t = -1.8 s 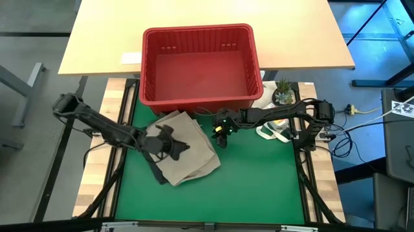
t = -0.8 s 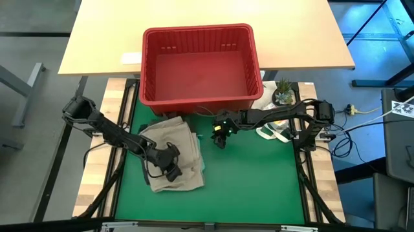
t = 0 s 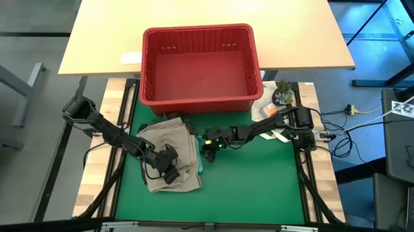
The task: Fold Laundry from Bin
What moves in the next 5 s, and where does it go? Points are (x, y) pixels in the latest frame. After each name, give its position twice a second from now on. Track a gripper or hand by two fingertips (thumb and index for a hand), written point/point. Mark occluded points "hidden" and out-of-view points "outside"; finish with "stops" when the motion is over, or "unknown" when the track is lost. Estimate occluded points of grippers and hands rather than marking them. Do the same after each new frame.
stack of folded clothes with beige top: (170, 154) (169, 155) (168, 155) (168, 155) (167, 155) (166, 155) (165, 155) (163, 155) (162, 156) stops
robot's left gripper: (175, 172)/(178, 176) (176, 172)/(178, 176) (176, 172)/(179, 176) (176, 172)/(179, 176) (173, 170)/(175, 174) (157, 171)/(159, 174) (139, 169)/(145, 170) (134, 163)/(141, 163) stops
robot's right gripper: (201, 154)/(203, 149) (190, 161)/(192, 156) (186, 160)/(188, 155) (185, 164)/(187, 160) (185, 164)/(187, 160) (185, 164)/(188, 160) (185, 164)/(188, 160) (185, 164)/(187, 160) (185, 164)/(187, 160) (184, 166)/(186, 162) (181, 167)/(183, 164)

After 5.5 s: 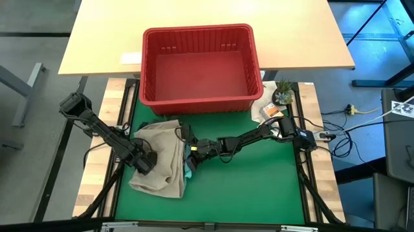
stack of folded clothes with beige top: (160, 158) (160, 158) (164, 158) (170, 159) (171, 159) (170, 159) (170, 160) (169, 160) (169, 159) (169, 156) (171, 139)
robot's left gripper: (136, 161)/(142, 162) (136, 161)/(142, 162) (139, 163)/(146, 164) (150, 165)/(156, 166) (152, 164)/(158, 165) (152, 165)/(158, 165) (157, 163)/(158, 163) (161, 164)/(162, 165) (162, 164)/(163, 164) (164, 160)/(165, 160) (165, 149)/(165, 149)
robot's right gripper: (182, 167)/(184, 165) (191, 166)/(194, 164) (190, 163)/(194, 160) (190, 162)/(194, 159) (187, 164)/(190, 162) (187, 164)/(189, 162) (184, 162)/(184, 162) (178, 162)/(178, 162) (175, 161)/(175, 161) (171, 159)/(171, 158) (171, 147)/(171, 147)

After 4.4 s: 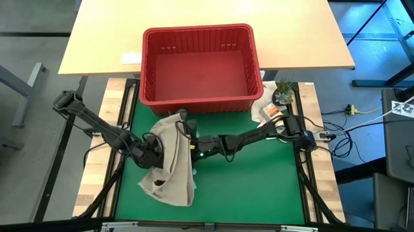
stack of folded clothes with beige top: (169, 159) (170, 142) (172, 125) (174, 107) (177, 87) (182, 71) (186, 64) (188, 65) (189, 67) stops
robot's left gripper: (165, 161)/(165, 162) (164, 152)/(164, 152) (169, 135)/(169, 135) (169, 115)/(169, 115) (172, 98)/(173, 98) (180, 83)/(181, 82) (183, 77)/(183, 77) (182, 81)/(183, 81) (180, 80)/(182, 80) (179, 78)/(180, 78) (179, 77)/(181, 77)
robot's right gripper: (171, 160)/(171, 160) (170, 150)/(170, 150) (173, 133)/(173, 133) (171, 113)/(171, 113) (174, 94)/(174, 94) (181, 77)/(181, 77) (186, 68)/(186, 68) (192, 72)/(192, 72) (195, 72)/(195, 72) (197, 70)/(197, 70) (197, 70)/(201, 71)

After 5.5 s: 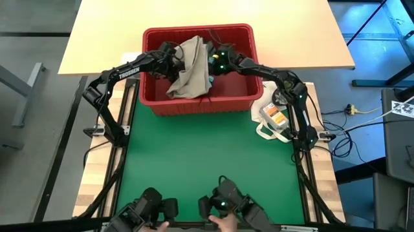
stack of folded clothes with beige top: (191, 68) (195, 72) (196, 74) (197, 75) stops
hand on the left: (168, 222)/(151, 220) (166, 218)/(151, 216) (167, 215)/(151, 213) (167, 215)/(152, 212) (164, 213)/(148, 210) (160, 206)/(144, 203) (160, 203)/(143, 201) (159, 201)/(142, 199) outside outside outside
hand on the right: (210, 217)/(229, 210) (220, 207)/(238, 201) (223, 201)/(242, 195) (228, 197)/(246, 191) (215, 208)/(232, 199) (209, 202)/(224, 192) (213, 198)/(227, 189) (216, 193)/(231, 186) outside outside outside
robot's left gripper: (177, 76)/(183, 75) (175, 75)/(181, 74) (180, 69)/(184, 68) (183, 67)/(186, 67) (182, 60)/(185, 60) (173, 59)/(177, 59) (173, 65)/(177, 66) (172, 60)/(177, 60) (183, 64)/(187, 66) (188, 82)/(191, 85) (185, 85)/(189, 88)
robot's right gripper: (199, 71)/(204, 72) (208, 69)/(213, 70) (213, 64)/(219, 65) (219, 50)/(226, 49) (208, 52)/(215, 49) (202, 61)/(208, 58) (207, 60)/(214, 58) (210, 55)/(217, 53) (207, 64)/(212, 60) (206, 85)/(211, 79) (208, 88)/(212, 82)

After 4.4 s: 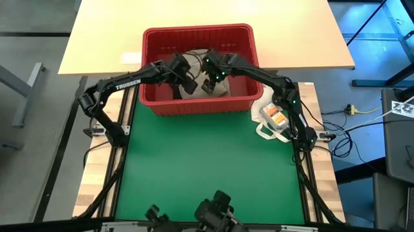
robot's left gripper: (188, 79)/(191, 81) (185, 86)/(188, 89) (190, 71)/(194, 73) (171, 69)/(171, 69) (154, 97)/(154, 97) (159, 122)/(159, 123) (159, 126)/(159, 126) (163, 126)/(163, 127) (165, 122)/(165, 122) stops
robot's right gripper: (206, 83)/(210, 77) (208, 89)/(213, 82) (205, 73)/(210, 66) (220, 67)/(221, 64) (234, 89)/(234, 88) (254, 106)/(254, 106) (272, 115)/(272, 115) (266, 117)/(266, 117) (260, 122)/(260, 122) stops

